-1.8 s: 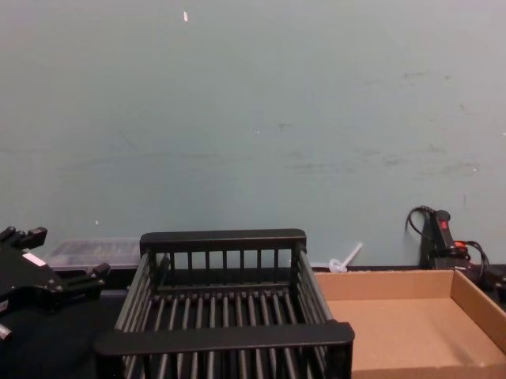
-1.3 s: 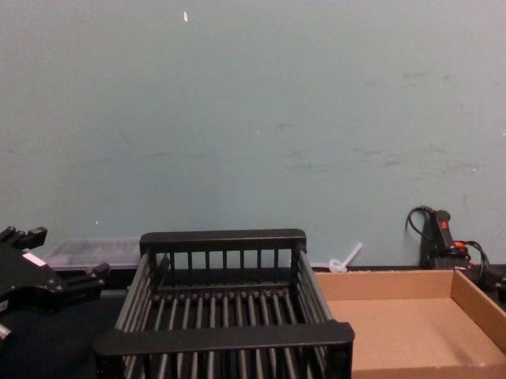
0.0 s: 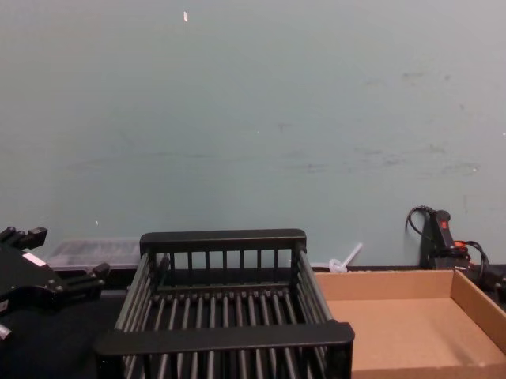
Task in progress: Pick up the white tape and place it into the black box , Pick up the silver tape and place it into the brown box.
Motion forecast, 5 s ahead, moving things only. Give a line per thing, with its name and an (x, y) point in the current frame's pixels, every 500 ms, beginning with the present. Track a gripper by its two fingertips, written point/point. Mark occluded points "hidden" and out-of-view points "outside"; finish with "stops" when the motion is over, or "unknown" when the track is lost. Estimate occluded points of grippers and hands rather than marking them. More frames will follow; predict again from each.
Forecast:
robot's right gripper: (491, 267)/outside (487, 258)/outside (479, 266)/outside (486, 322)/outside outside outside outside outside outside outside outside

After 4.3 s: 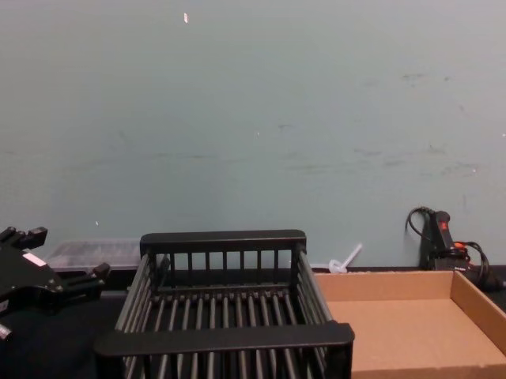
silver tape roll: hidden hidden hidden hidden hidden (486, 355) (452, 281) (421, 262) (409, 276) (406, 299) (406, 325)
robot's right gripper: outside outside outside outside outside (494, 325)/(503, 319) (461, 248)/(470, 243) (426, 235)/(435, 232) (415, 260)/(423, 257) (413, 262)/(424, 258) (400, 264)/(432, 255)

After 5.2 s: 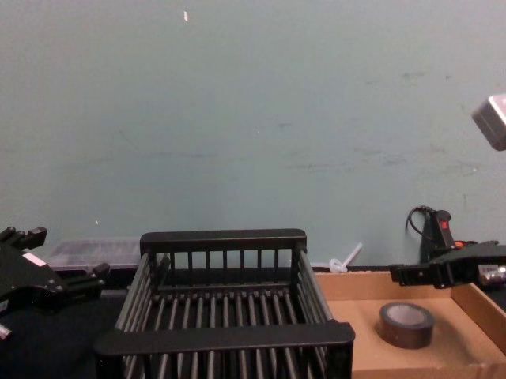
robot's right gripper: (395, 266)/(437, 253) (393, 267)/(441, 252) (399, 257)/(447, 242) (420, 275)/(470, 255) (416, 348)/(465, 313) outside/(394, 360) outside/(335, 372) outside outside outside outside

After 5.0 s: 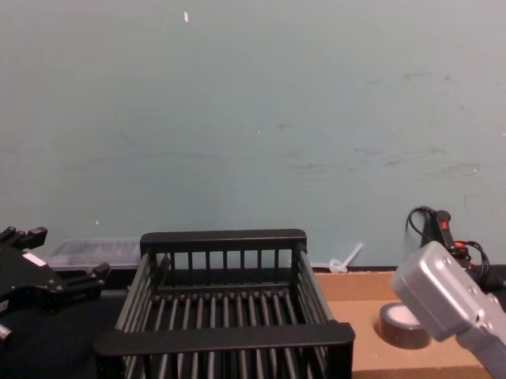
white tape roll: hidden hidden hidden hidden hidden hidden (271, 352) (275, 302) (264, 271) (255, 256) (254, 267)
robot's right gripper: outside outside outside outside outside outside (290, 322)/(295, 316) (289, 244)/(294, 240) (285, 221)/(290, 219) (274, 225)/(279, 223) (274, 246)/(280, 244)

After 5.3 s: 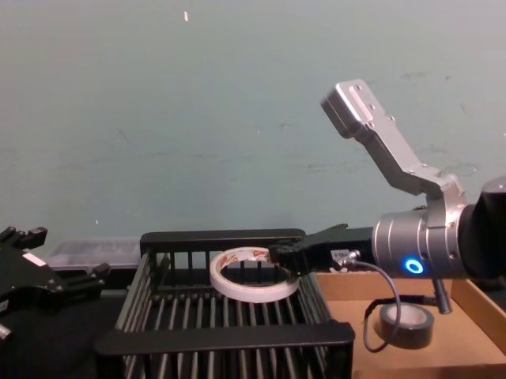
white tape roll: (255, 274) (257, 333) stops
robot's right gripper: (275, 247)/(280, 244) (267, 249)/(283, 243) (255, 254)/(292, 238) (251, 256)/(297, 237) (279, 218)/(326, 201) (347, 203)/(397, 188) (412, 213)/(468, 195) (448, 262)/outside (452, 278)/outside stops

